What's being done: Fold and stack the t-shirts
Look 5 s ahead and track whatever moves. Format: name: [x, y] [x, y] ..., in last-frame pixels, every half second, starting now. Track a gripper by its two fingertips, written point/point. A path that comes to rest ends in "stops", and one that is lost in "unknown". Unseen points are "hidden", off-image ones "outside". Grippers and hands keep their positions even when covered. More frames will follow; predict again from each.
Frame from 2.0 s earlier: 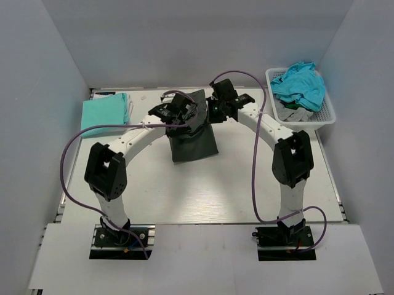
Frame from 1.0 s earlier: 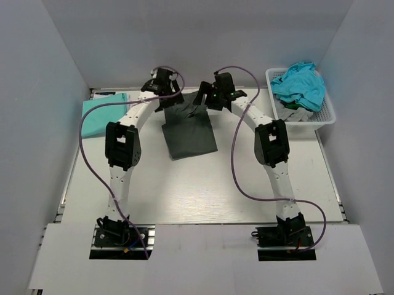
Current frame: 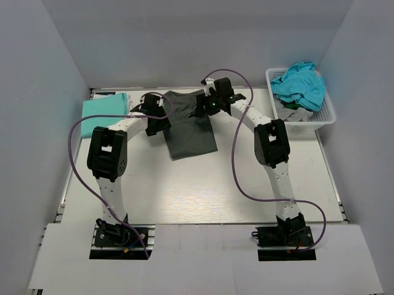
robot's left gripper: [156, 133]/[168, 128] [160, 129]/[167, 126] [165, 128]/[165, 128] [163, 121]/[163, 121] [166, 116]/[166, 116] [168, 118]/[168, 118] [169, 119]/[172, 118] [162, 115]/[177, 110] [160, 140]/[176, 135] [173, 153]/[179, 151] [174, 149]/[174, 149]
robot's right gripper: [195, 115]/[204, 112] [195, 116]/[202, 114] [196, 117]/[197, 116] [198, 119]/[198, 119] [200, 109]/[200, 109] [205, 110]/[205, 110] [203, 114]/[205, 114] [197, 106]/[210, 104] [208, 131]/[222, 130] [212, 147]/[222, 148] [211, 146]/[216, 146]

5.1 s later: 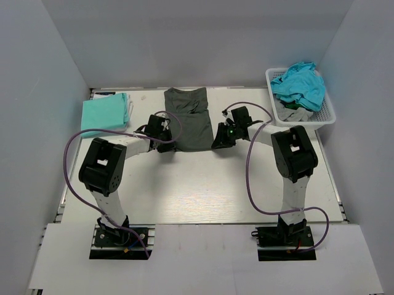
dark grey t-shirt: [189, 120] [190, 126] [193, 147] [194, 156] [194, 156] [192, 150] [191, 141] [187, 136] [187, 137] [189, 142] [193, 159]
robot's left gripper: [174, 149]/[174, 149] [173, 154]/[173, 154] [178, 172]/[178, 172] [181, 164]/[181, 164] [178, 154]/[178, 154] [173, 140]/[173, 140] [174, 130]/[174, 130] [159, 132]/[172, 123] [159, 127]/[173, 119] [175, 142]/[188, 135] [177, 173]/[191, 168]
robot's right gripper: [212, 147]/[214, 147] [214, 154]/[214, 154] [223, 164]/[223, 164] [223, 154]/[223, 154] [218, 146]/[218, 146] [216, 132]/[216, 132] [212, 119]/[212, 119] [203, 112]/[204, 112] [199, 112]/[212, 113] [194, 135]/[206, 135] [202, 175]/[214, 173]

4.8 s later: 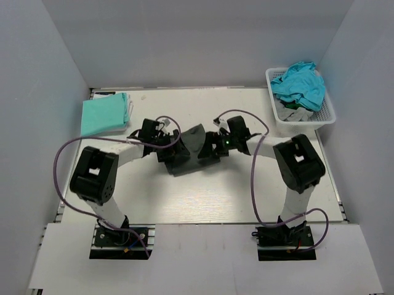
dark grey t-shirt: [191, 152] [194, 169] [195, 173] [195, 173] [195, 173] [196, 170] [197, 166] [196, 166] [192, 161] [184, 157] [181, 156]
robot's left gripper: [176, 159]/[189, 154] [169, 161]/[185, 158] [172, 159]/[182, 157] [175, 161]/[179, 160] [178, 160]/[178, 160] [181, 153]/[181, 153] [186, 157]/[186, 157] [173, 153]/[173, 153] [162, 151]/[162, 151] [154, 153]/[154, 153] [144, 148]/[159, 136]
robot's right gripper: [198, 157]/[209, 157] [208, 168]/[221, 164] [216, 161]/[229, 161] [216, 163]/[223, 164] [217, 161]/[217, 161] [218, 153]/[218, 153] [221, 152]/[221, 152] [218, 147]/[218, 147] [208, 135]/[208, 135] [195, 134]/[197, 133] [191, 125]/[203, 122]

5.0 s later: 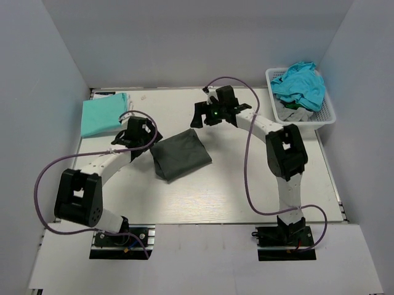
dark grey t-shirt: [181, 155] [181, 155] [180, 156] [180, 154] [180, 154] [184, 152] [185, 146] [164, 122] [137, 105] [115, 97] [109, 105]
robot's left gripper: [144, 147]/[159, 136] [164, 151]/[178, 142] [161, 161]/[176, 153] [158, 150]/[174, 143] [150, 164]/[167, 156] [161, 159]/[170, 155] [171, 146]/[171, 146] [155, 112]/[156, 112] [126, 82]/[126, 82] [97, 89]/[97, 89] [80, 99]/[93, 97]
robot's right gripper: [191, 125]/[203, 122] [182, 133]/[191, 132] [183, 138]/[194, 139] [187, 135]/[199, 134] [197, 135]/[211, 134] [202, 137]/[216, 135] [207, 141]/[223, 139] [220, 149]/[236, 147] [222, 150]/[240, 148] [214, 147]/[231, 145] [209, 145]/[225, 144]

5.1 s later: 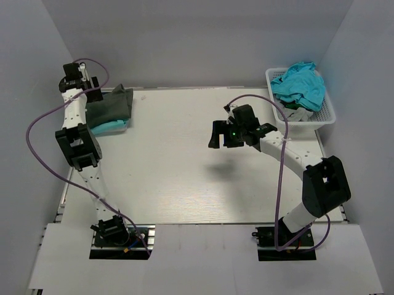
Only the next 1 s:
robot's left gripper: [80, 104]/[98, 100] [88, 107]/[105, 101] [124, 121]/[142, 114]
robot's right gripper: [209, 145]/[225, 144] [209, 145]/[225, 144] [216, 151]/[232, 150]

